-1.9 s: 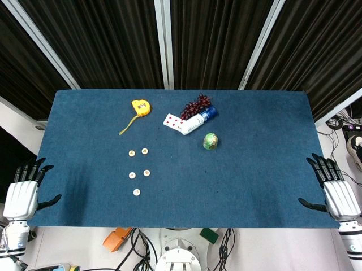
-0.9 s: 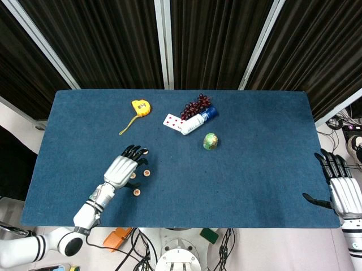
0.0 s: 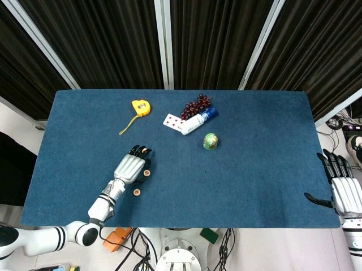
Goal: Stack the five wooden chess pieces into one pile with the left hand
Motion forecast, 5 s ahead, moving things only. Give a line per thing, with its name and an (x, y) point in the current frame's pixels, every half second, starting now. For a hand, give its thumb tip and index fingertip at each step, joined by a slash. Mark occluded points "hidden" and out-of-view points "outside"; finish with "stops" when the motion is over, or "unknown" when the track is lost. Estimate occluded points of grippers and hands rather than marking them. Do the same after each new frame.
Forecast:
round wooden chess piece: (147, 173) (147, 173) (138, 160) (132, 152) (131, 152) (131, 152) (131, 153) hidden hidden hidden hidden
left robot hand: (145, 177)/(148, 168) (145, 177)/(147, 169) (137, 164)/(138, 156) (132, 157)/(132, 148) (131, 157)/(131, 148) (130, 157)/(130, 148) (132, 156)/(132, 147) (141, 158)/(142, 147) (143, 157)/(144, 147) stops
right robot hand: (304, 193)/(317, 153) (305, 194)/(318, 154) (306, 194)/(320, 154) (307, 194)/(321, 154) (307, 194)/(321, 154) (308, 194)/(322, 154) stops

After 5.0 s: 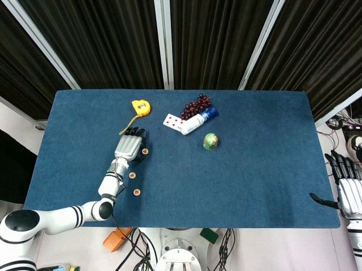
round wooden chess piece: (145, 151) (134, 152) (131, 152) stops
left robot hand: (144, 156)/(145, 147) (134, 156)/(134, 148) (130, 156)/(130, 148) (129, 156)/(129, 148) (130, 156)/(130, 148) (129, 157)/(129, 148) (132, 162)/(134, 150) (129, 182)/(133, 170) (129, 180)/(132, 171) (130, 179)/(133, 172) (131, 176)/(134, 168)

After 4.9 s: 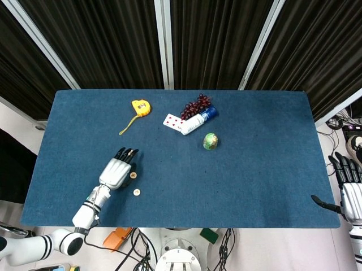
round wooden chess piece: (134, 175) (132, 162) (130, 151) stops
round wooden chess piece: (137, 193) (137, 193) (137, 193) (137, 193) (137, 193) (137, 193) (137, 193) (137, 193) (137, 193) (136, 191) (136, 174)
left robot hand: (131, 179)/(134, 171) (131, 166)/(132, 158) (130, 155)/(129, 147) (128, 155)/(128, 147) (128, 155)/(128, 147) (128, 156)/(128, 146) (132, 171)/(134, 158) (134, 197)/(139, 184) (134, 197)/(139, 187) (135, 195)/(138, 186) (135, 178)/(137, 170)

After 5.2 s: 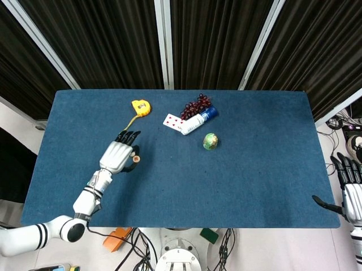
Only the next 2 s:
round wooden chess piece: (136, 159) (133, 150) (129, 150) stops
left robot hand: (136, 163)/(137, 155) (133, 154)/(133, 146) (129, 154)/(128, 146) (129, 154)/(128, 146) (122, 153)/(123, 137)

